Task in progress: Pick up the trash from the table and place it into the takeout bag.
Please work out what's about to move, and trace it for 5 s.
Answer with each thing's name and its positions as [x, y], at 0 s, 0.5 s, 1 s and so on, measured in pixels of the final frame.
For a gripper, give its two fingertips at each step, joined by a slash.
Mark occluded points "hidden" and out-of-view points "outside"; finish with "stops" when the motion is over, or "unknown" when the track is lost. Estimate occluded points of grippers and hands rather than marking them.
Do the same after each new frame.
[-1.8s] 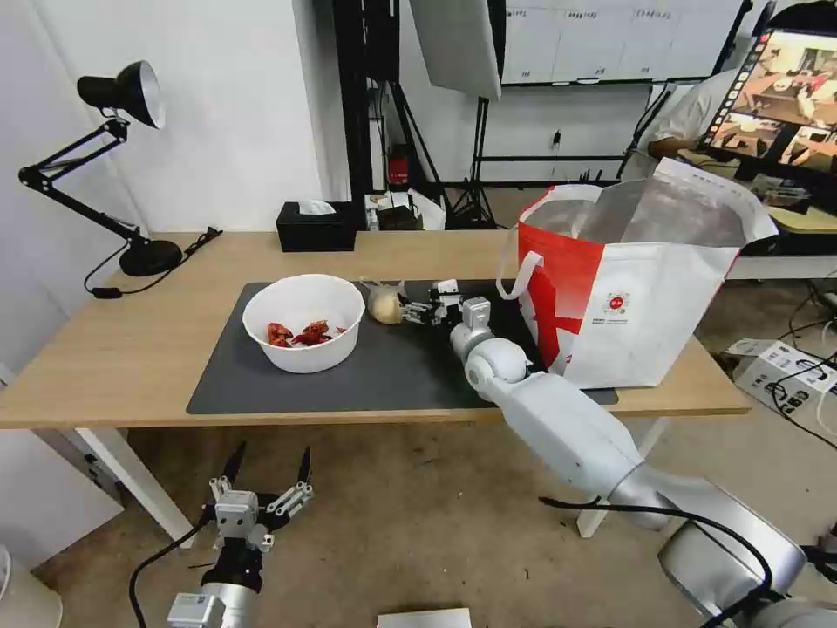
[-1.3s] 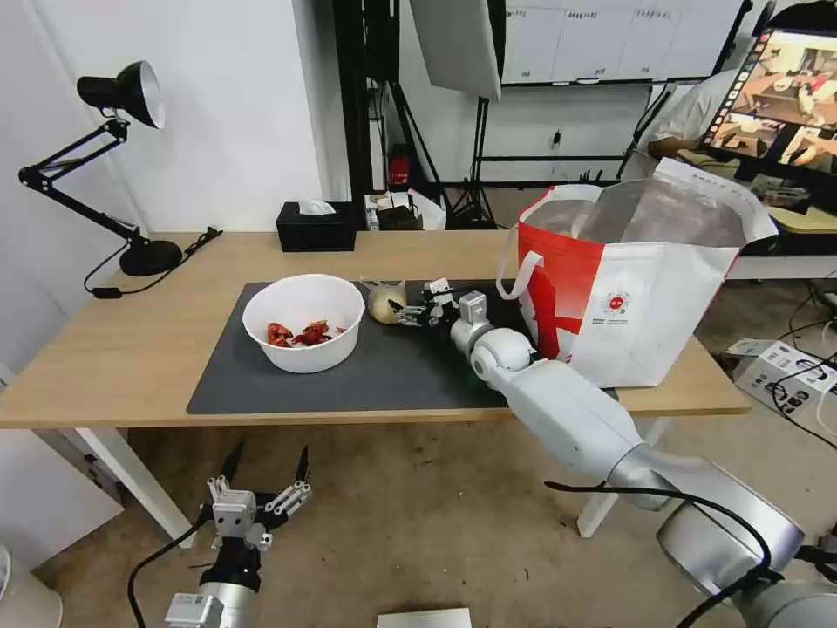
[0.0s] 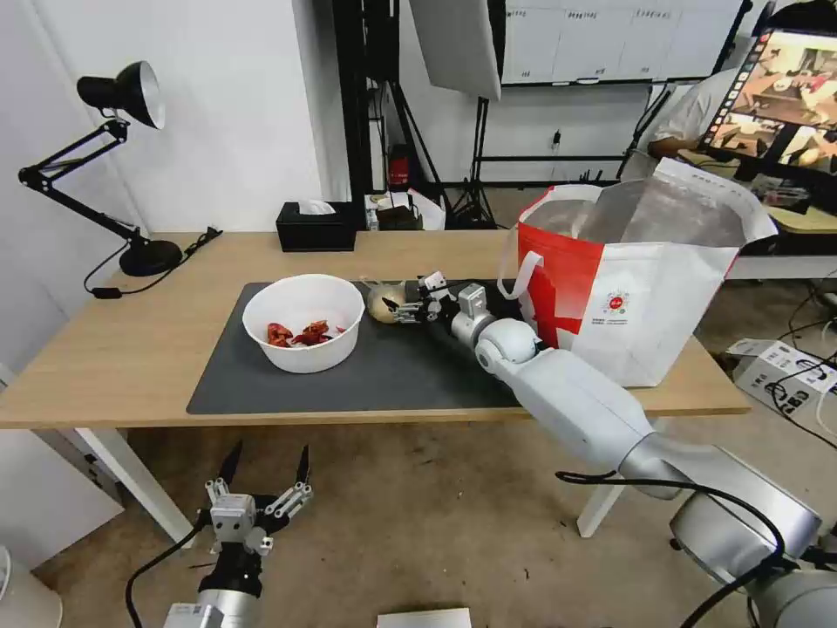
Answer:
beige food in clear plastic wrap: [385, 302] [385, 302] [384, 301] [382, 301] [381, 300] [389, 293] [428, 256] [532, 173] [585, 190] [587, 207] [569, 214]
robot's left gripper: [240, 446]/[308, 449] [237, 445]/[305, 448] [233, 445]/[302, 447] [232, 445]/[301, 447] [229, 444]/[298, 445] [229, 444]/[299, 446] [231, 443]/[301, 444] [242, 447]/[312, 449] [247, 446]/[318, 449] [261, 446]/[330, 451] [261, 446]/[329, 451]
robot's right gripper: [420, 277]/[384, 299] [415, 279]/[380, 301] [405, 284]/[371, 306] [400, 289]/[367, 310] [390, 295]/[367, 309] [395, 300]/[390, 303] [415, 240]/[411, 242] [573, 155]/[568, 155] [618, 179]/[612, 180] [638, 192]/[597, 195] [642, 198]/[571, 204]

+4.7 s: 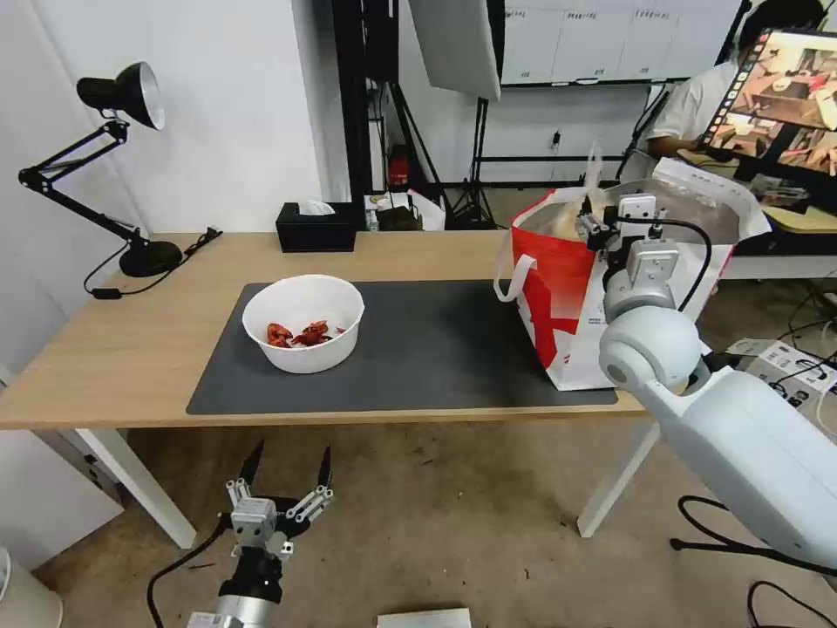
beige food in clear plastic wrap: [575, 215] [565, 214] [555, 213] [553, 213] [557, 213] [566, 216] [572, 222] hidden hidden hidden hidden
robot's right gripper: [642, 195]/[584, 199] [638, 198]/[568, 203] [636, 194]/[566, 199] [648, 196]/[575, 201] [649, 206]/[578, 207] [659, 200]/[586, 202] [670, 209]/[597, 206] [672, 209]/[600, 205] [674, 208]/[601, 204] [631, 188]/[564, 184] [612, 226]/[543, 233]

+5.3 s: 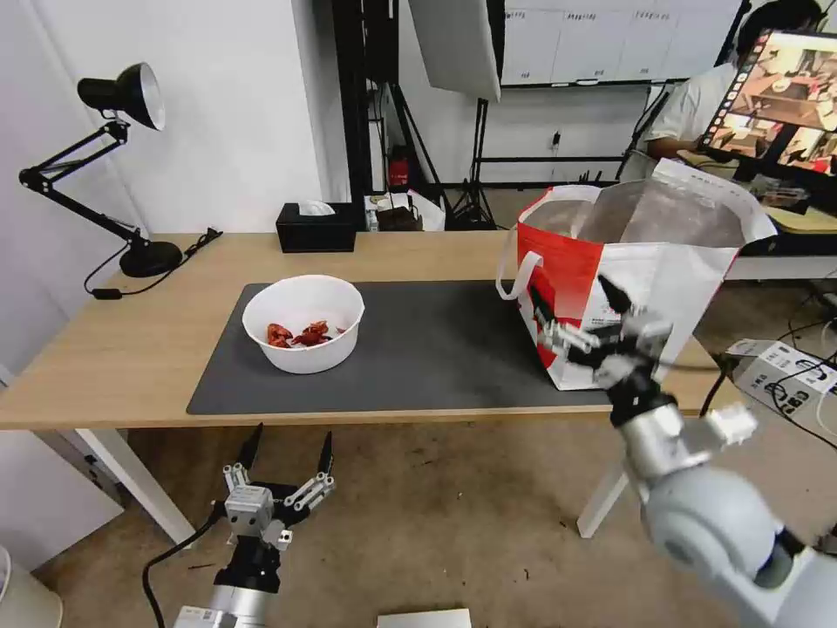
robot's left gripper: [259, 429]/[331, 435] [263, 424]/[333, 432] [266, 421]/[336, 429] [267, 418]/[336, 426] [245, 387]/[316, 395] [197, 300]/[265, 307] [193, 308]/[249, 306] [199, 314]/[248, 304] [228, 322]/[274, 311] [238, 324]/[272, 316] [247, 320]/[255, 319]
robot's right gripper: [600, 277]/[534, 289] [600, 363]/[536, 372] [598, 394]/[534, 404] [593, 416]/[530, 422] stops

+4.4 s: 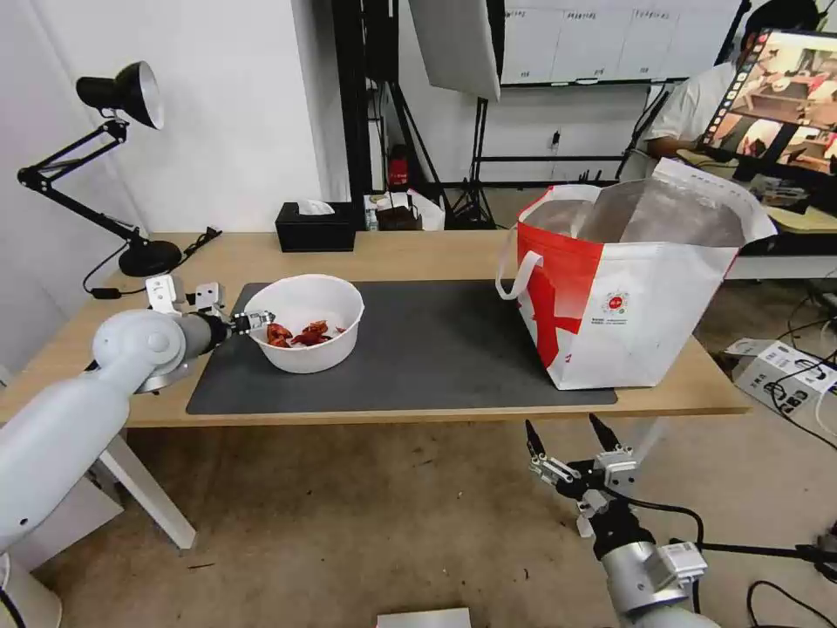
white bowl with red food scraps: [303, 322] [303, 324] [310, 321] [425, 203] [541, 126] [597, 156] [638, 184] [643, 221] [637, 247] hidden hidden
red and white takeout bag: [626, 277] [626, 277] [626, 277] [626, 277] [626, 277] [626, 277] [626, 279] [624, 281] [624, 283] [632, 287] [640, 292]
robot's left gripper: [235, 324]/[273, 316] [246, 322]/[261, 319] [266, 291]/[266, 291] [369, 170]/[369, 170] [479, 94]/[479, 94] [549, 116]/[549, 116] [583, 151]/[583, 151] [582, 189]/[582, 189] [585, 231]/[594, 232] [563, 212]/[611, 215] [508, 161]/[576, 159]

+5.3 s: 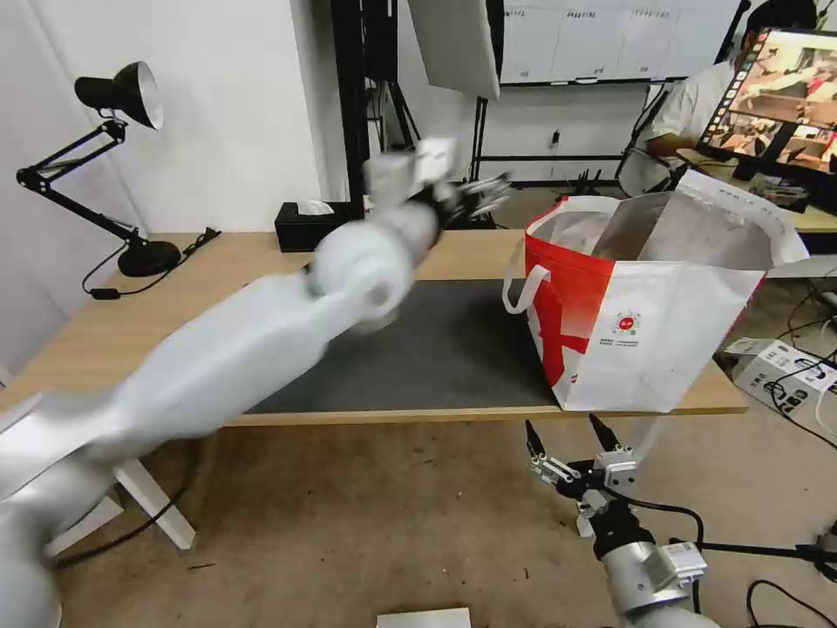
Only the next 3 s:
robot's left gripper: [421, 181]/[483, 188] [249, 260]/[311, 265] [162, 349]/[234, 345] [168, 415]/[238, 407] [182, 423]/[251, 416] stops

